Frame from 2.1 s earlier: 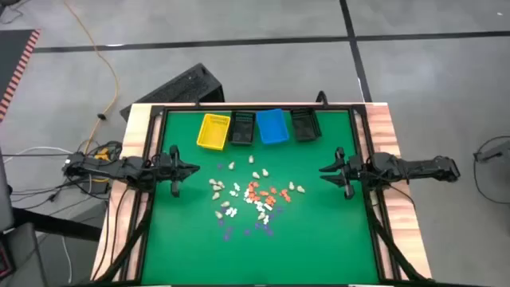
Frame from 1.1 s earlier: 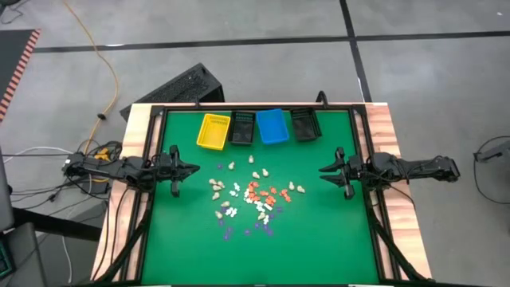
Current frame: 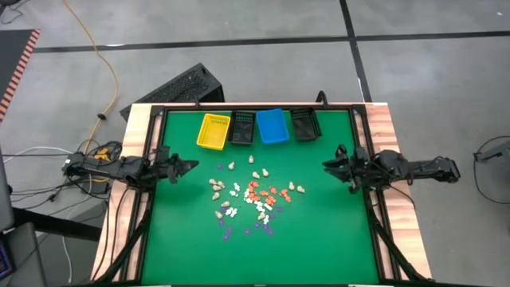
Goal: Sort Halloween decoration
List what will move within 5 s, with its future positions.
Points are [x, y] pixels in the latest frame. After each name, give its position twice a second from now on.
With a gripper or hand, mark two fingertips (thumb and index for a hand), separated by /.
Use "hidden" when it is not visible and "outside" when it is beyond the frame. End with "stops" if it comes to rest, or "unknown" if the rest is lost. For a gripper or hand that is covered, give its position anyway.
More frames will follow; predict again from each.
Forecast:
robot's left gripper: [197, 160]/[197, 160] [184, 137]/[184, 137] [165, 118]/[162, 119] [170, 115]/[172, 119] [176, 119]/[179, 123] [176, 120]/[179, 124] [176, 120]/[179, 124] [175, 117]/[178, 121] stops
robot's right gripper: [321, 168]/[319, 163] [352, 149]/[348, 144] [353, 134]/[351, 128] [313, 167]/[315, 162] [303, 193]/[306, 180] [300, 194]/[303, 182] [298, 195]/[301, 183] [300, 193]/[301, 188] [297, 179]/[299, 174] [305, 128]/[309, 126] [301, 124]/[306, 121]

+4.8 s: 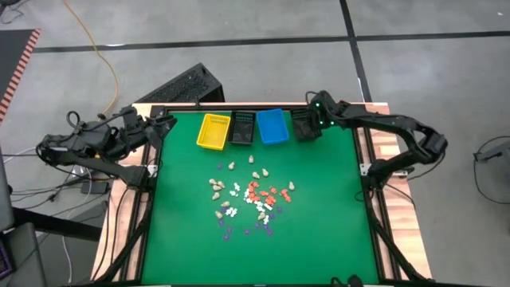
beige miniature skull: [291, 186] [291, 186] [291, 186] [291, 186] hidden hidden hidden [266, 125] [264, 123] hidden hidden
robot's left gripper: [174, 116]/[177, 119] [174, 119]/[178, 121] [174, 121]/[178, 124] [174, 119]/[178, 123] [176, 120]/[181, 124] [176, 121]/[182, 124] [176, 120]/[181, 123] [176, 120]/[181, 123] [177, 120]/[182, 123] [181, 123]/[186, 126] [181, 123]/[186, 126]
robot's right gripper: [303, 125]/[308, 122] [298, 119]/[305, 114] [295, 168]/[297, 160] [293, 181]/[298, 174] [289, 188]/[295, 182] [291, 188]/[294, 185] [290, 170]/[292, 169] [293, 138]/[295, 137] [270, 118]/[273, 115] [265, 119]/[271, 116] [264, 124]/[269, 121]

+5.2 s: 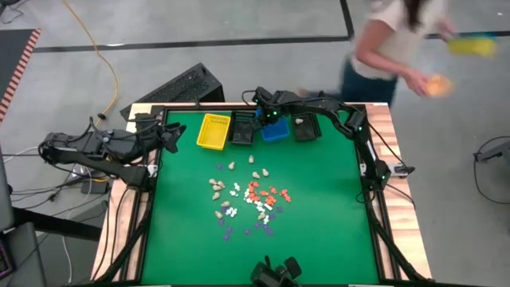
operator's hand: outside outside outside outside outside [302, 285]/[293, 269] [295, 283]/[283, 266] [293, 281]/[280, 264] [295, 281]/[282, 265] [296, 283]/[285, 267] [307, 281]/[298, 264]
robot's right gripper: [262, 125]/[268, 122] [259, 120]/[265, 118] [258, 120]/[265, 118] [260, 121]/[264, 119] [269, 121]/[270, 120] [270, 128]/[269, 120] [266, 129]/[263, 122] [266, 132]/[263, 125] [267, 133]/[265, 128] [268, 133]/[267, 130] [272, 124]/[271, 121]

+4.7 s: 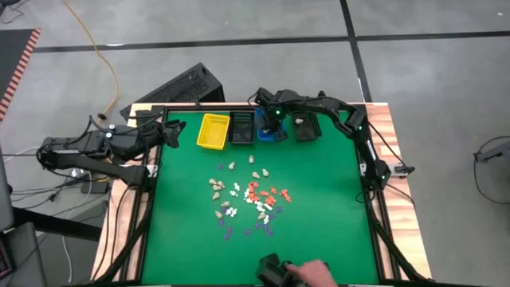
beige miniature skull: [265, 130] [273, 117] hidden hidden hidden [308, 133] [309, 133] [309, 133] [310, 132] hidden [310, 132]
operator's hand: [297, 282]/[286, 266] [313, 281]/[306, 262] [367, 285]/[363, 272] outside outside outside outside outside outside outside outside
robot's left gripper: [181, 120]/[186, 122] [181, 120]/[186, 122] [181, 120]/[186, 122] [181, 120]/[186, 123] [181, 120]/[186, 123] [187, 125]/[193, 129] [197, 130]/[204, 133] [201, 131]/[208, 134] [206, 134]/[212, 137] [206, 135]/[213, 139] [210, 139]/[217, 143]
robot's right gripper: [269, 131]/[268, 128] [277, 119]/[277, 116] [298, 109]/[299, 107] [309, 120]/[310, 117] [310, 121]/[312, 116] [307, 119]/[309, 113] [309, 110]/[312, 104] [306, 112]/[309, 107] [294, 128]/[297, 122] [305, 142]/[307, 135] [295, 183]/[296, 177]

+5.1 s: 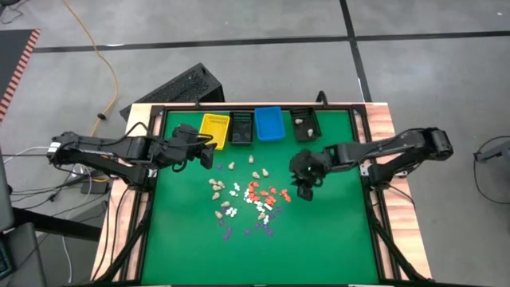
beige miniature skull: [265, 172] [265, 172] [265, 172] [265, 172] [266, 168] [267, 162] hidden hidden hidden [301, 126] [301, 126]
robot's right gripper: [290, 184]/[291, 177] [266, 168]/[268, 161] [263, 175]/[267, 165] [262, 177]/[267, 167] [264, 173]/[266, 169] [264, 169]/[266, 165] [291, 130]/[295, 127] [300, 125]/[307, 122] [277, 137]/[283, 131] [255, 172]/[258, 163] [253, 178]/[256, 170]

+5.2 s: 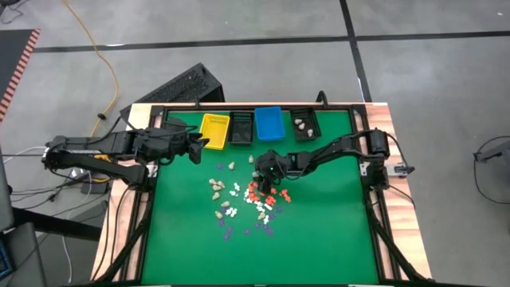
beige miniature skull: [256, 175] [263, 158] [271, 141] [296, 117] hidden hidden hidden [308, 121] stops
beige miniature skull: [251, 159] [251, 159] [251, 159] [251, 159] [251, 159] [251, 159] [251, 159] [250, 159] [247, 156] [239, 155] [237, 155]
robot's right gripper: [253, 178]/[257, 170] [256, 174]/[258, 171] [262, 159]/[263, 157] [299, 122]/[301, 121] [305, 127]/[309, 125] [281, 133]/[286, 127] [254, 158]/[258, 151] [245, 162]/[248, 155] [248, 162]/[252, 155] [243, 160]/[247, 153] [238, 154]/[241, 147]

